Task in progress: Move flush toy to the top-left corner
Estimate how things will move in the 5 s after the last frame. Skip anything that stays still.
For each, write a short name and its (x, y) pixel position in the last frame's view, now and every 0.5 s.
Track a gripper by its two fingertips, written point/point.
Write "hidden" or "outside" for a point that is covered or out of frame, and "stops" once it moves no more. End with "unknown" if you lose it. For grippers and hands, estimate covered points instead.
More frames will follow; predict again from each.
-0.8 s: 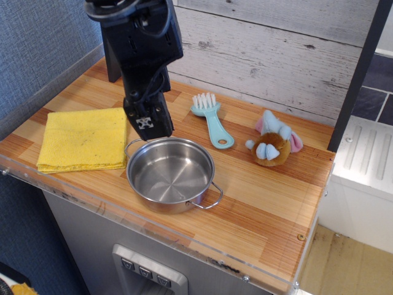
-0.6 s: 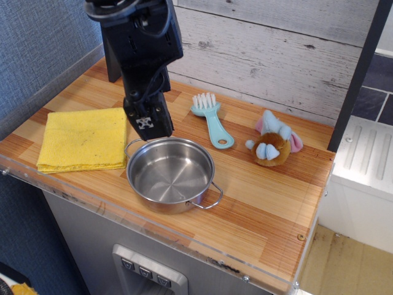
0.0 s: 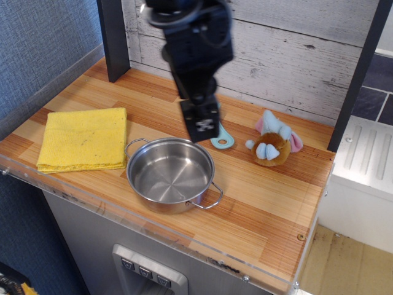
blue and brown plush elephant: (274, 140) (274, 140) (274, 140) (274, 140) (274, 140) (275, 135) (279, 114) (247, 70) (181, 36) (144, 49) (138, 69)
black robot gripper: (190, 101)/(205, 140) (227, 117)/(262, 155) (236, 134)/(275, 163) (245, 140)/(285, 164) (252, 142)/(283, 160) (259, 139)/(281, 152) (264, 116)/(284, 128) (232, 71)/(251, 83) (166, 36)/(185, 48) (131, 50)/(150, 61) (126, 72)/(145, 80)

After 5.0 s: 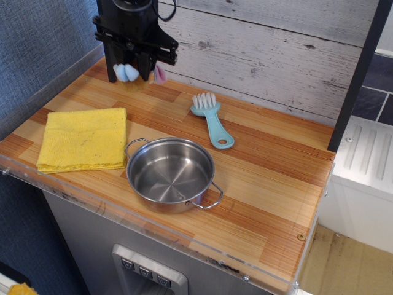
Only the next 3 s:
blue and brown plush elephant: (138, 69) (144, 80) (149, 91) (147, 94) stops
black robot gripper: (126, 72)/(145, 80) (130, 83)/(152, 91) (134, 94)/(159, 103) (127, 96)/(161, 107) (121, 86)/(158, 96) (120, 61)/(159, 72) (119, 29)/(162, 41)

